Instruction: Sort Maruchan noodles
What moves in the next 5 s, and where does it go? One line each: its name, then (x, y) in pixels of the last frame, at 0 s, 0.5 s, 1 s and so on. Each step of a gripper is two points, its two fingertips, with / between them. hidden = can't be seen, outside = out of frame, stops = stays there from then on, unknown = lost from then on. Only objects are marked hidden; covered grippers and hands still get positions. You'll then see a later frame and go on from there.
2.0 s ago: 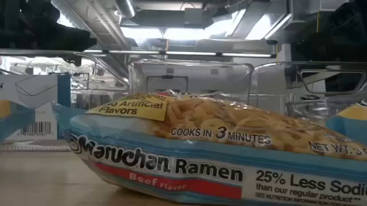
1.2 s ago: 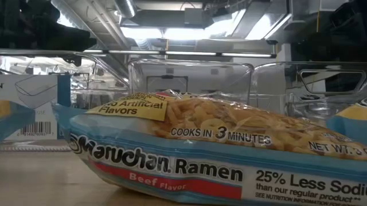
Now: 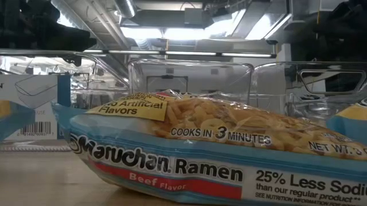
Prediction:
clear bin with handle slot: (320, 100) (320, 100) (320, 100) (320, 100) (320, 100) (320, 100) (317, 100) (313, 100) stops
robot's left gripper: (95, 39)/(89, 33) (95, 39)/(89, 33) (95, 39)/(89, 33) (92, 38)/(85, 28) (100, 49)/(97, 44) (101, 52)/(98, 48) (100, 55)/(97, 49) (97, 54)/(94, 46) (98, 51)/(94, 43) (96, 40)/(90, 31) (98, 43)/(93, 35)
robot's right gripper: (311, 27)/(298, 41) (324, 36)/(307, 50) (320, 74)/(306, 84) (301, 64)/(291, 76) (281, 39)/(274, 48) (274, 64)/(272, 69) (285, 88)/(283, 96) (286, 73)/(282, 85) (295, 71)/(288, 83) (294, 52)/(285, 66) (284, 57)/(279, 69)

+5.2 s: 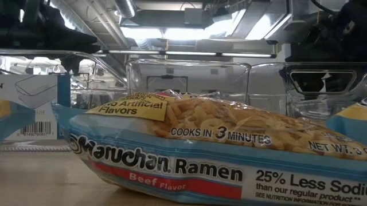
robot's left gripper: (100, 46)/(97, 40) (101, 47)/(99, 42) (96, 20)/(96, 14) (102, 25)/(104, 23) (99, 72)/(103, 73) (85, 100)/(90, 100) (76, 114)/(82, 113) (54, 118)/(59, 115) (56, 118)/(60, 113) (58, 116)/(58, 116) (78, 120)/(78, 120)
robot's right gripper: (285, 60)/(279, 71) (282, 66)/(277, 76) (281, 69)/(277, 78) (279, 69)/(276, 78) (278, 62)/(275, 72) (279, 63)/(275, 72) (280, 62)/(276, 72) (282, 61)/(277, 71) (282, 61)/(277, 71) (282, 61)/(277, 71) (284, 70)/(279, 80)

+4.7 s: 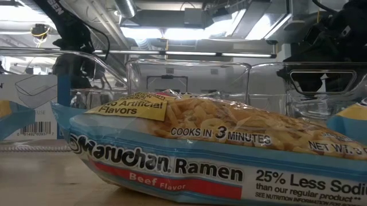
red ramen packet: hidden hidden (123, 86) (112, 72) (99, 54) (94, 50) (100, 71) (97, 96) (96, 101) stops
robot's left gripper: (53, 118)/(53, 118) (90, 117)/(90, 117) (122, 70)/(122, 70) (119, 31)/(119, 31) (99, 23)/(99, 23) (94, 19)/(94, 19) (103, 43)/(103, 43) (102, 60)/(102, 60) (119, 59)/(120, 59) (142, 75)/(146, 73) (148, 97)/(154, 94)
robot's right gripper: (282, 61)/(277, 72) (285, 71)/(280, 81) (283, 72)/(279, 81) (283, 71)/(279, 80) (283, 71)/(279, 80) (283, 71)/(279, 80) (283, 71)/(279, 80) (286, 70)/(280, 80) stops

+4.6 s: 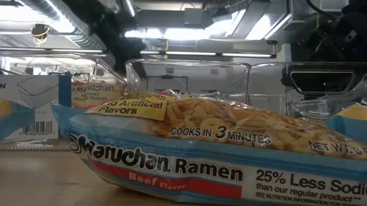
red ramen packet: hidden hidden hidden hidden hidden hidden hidden (100, 30) (97, 45) (92, 71) (92, 83)
robot's left gripper: (143, 83)/(148, 80) (147, 96)/(153, 94) (144, 112)/(150, 112) (142, 124)/(148, 124) (144, 124)/(145, 124) (142, 95)/(142, 95) (150, 58)/(150, 58) (132, 12)/(132, 12) (99, 41)/(99, 41) (88, 49)/(88, 49) (100, 75)/(101, 76)
robot's right gripper: (287, 69)/(281, 79) (287, 69)/(281, 80) (288, 69)/(282, 80) (290, 69)/(283, 80) (290, 71)/(284, 81) (292, 76)/(286, 86) (292, 80)/(288, 91) stops

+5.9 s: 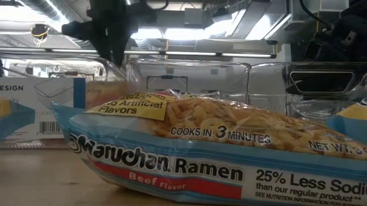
robot's left gripper: (114, 67)/(121, 65) (141, 50)/(146, 49) (139, 50)/(143, 51) (138, 50)/(142, 51) stops
robot's right gripper: (294, 80)/(289, 92) (294, 80)/(289, 93) outside/(275, 11) (311, 65)/(316, 67) (310, 66)/(318, 71) (279, 36)/(287, 38) (280, 89)/(290, 92) (311, 112)/(323, 113) (320, 121)/(333, 122) (316, 125)/(329, 125) (316, 129)/(322, 129)

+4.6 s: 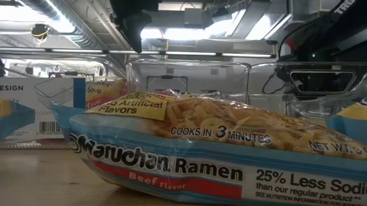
yellow ramen packet: hidden hidden hidden (307, 92) (278, 64) (275, 70) (277, 90) (266, 88) (261, 87) (261, 87) (267, 89)
robot's right gripper: (317, 127)/(330, 128) (317, 127)/(318, 127) (316, 123)/(316, 123) (299, 82)/(299, 82) (270, 40)/(270, 40) (267, 48)/(267, 48) (267, 69)/(267, 69) (251, 62)/(251, 62) (252, 62)/(252, 62) (252, 62)/(252, 62) (262, 68)/(262, 68)

